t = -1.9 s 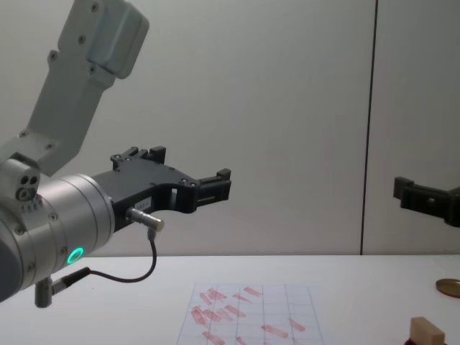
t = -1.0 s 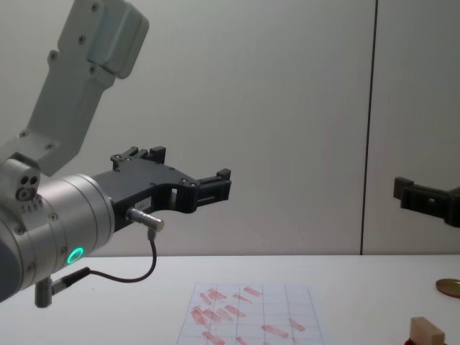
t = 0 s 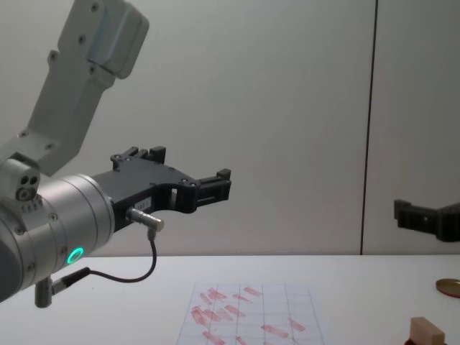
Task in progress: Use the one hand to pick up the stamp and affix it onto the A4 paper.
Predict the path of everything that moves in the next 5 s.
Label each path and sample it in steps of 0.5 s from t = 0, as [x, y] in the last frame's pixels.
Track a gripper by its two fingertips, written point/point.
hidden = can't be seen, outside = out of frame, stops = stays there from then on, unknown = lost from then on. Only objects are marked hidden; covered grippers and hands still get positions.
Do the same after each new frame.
wooden stamp: [427, 335] [427, 335] [427, 335] [427, 335] [427, 335] [427, 335] [429, 335] [434, 337] [437, 337] [416, 299] [363, 262]
round red ink pad: [428, 344] [428, 344] [428, 344] [428, 344] [428, 344] [428, 344] [431, 344] [437, 344] [439, 344] [432, 343] [428, 342]
robot's right gripper: [391, 215]/[456, 203] [406, 248]/outside [417, 288]/outside [421, 318]/outside [415, 331]/outside [409, 338]/[451, 331] [420, 343]/[436, 340] outside outside [417, 315]/[429, 312] [359, 258]/[371, 255]

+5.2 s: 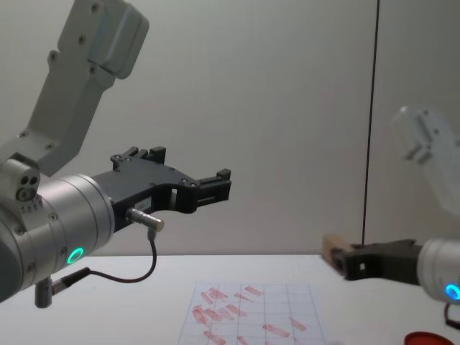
wooden stamp: [337, 254] [308, 297] [313, 329] [317, 344] hidden hidden hidden hidden [317, 263] [358, 245] [409, 268]
robot's right gripper: [332, 262]/[344, 258] [300, 310]/[312, 305] [308, 343]/[320, 338] outside outside outside outside outside [305, 270]/[318, 267] [348, 252]/[361, 249] [405, 276]/[418, 273]

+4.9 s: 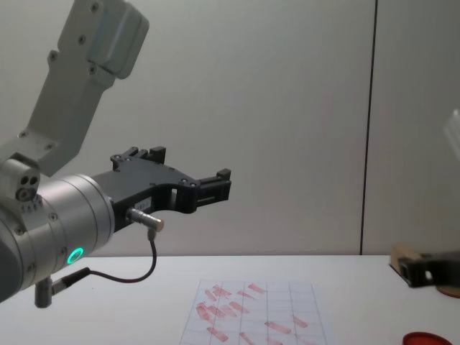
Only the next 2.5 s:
wooden stamp: [406, 262] [419, 289] [425, 312] [428, 330] stops
robot's right gripper: [397, 270]/[410, 267] [418, 296]/[431, 293] [417, 323]/[430, 320] [417, 337]/[437, 332] [401, 322]/[446, 310] [389, 269]/[445, 254]

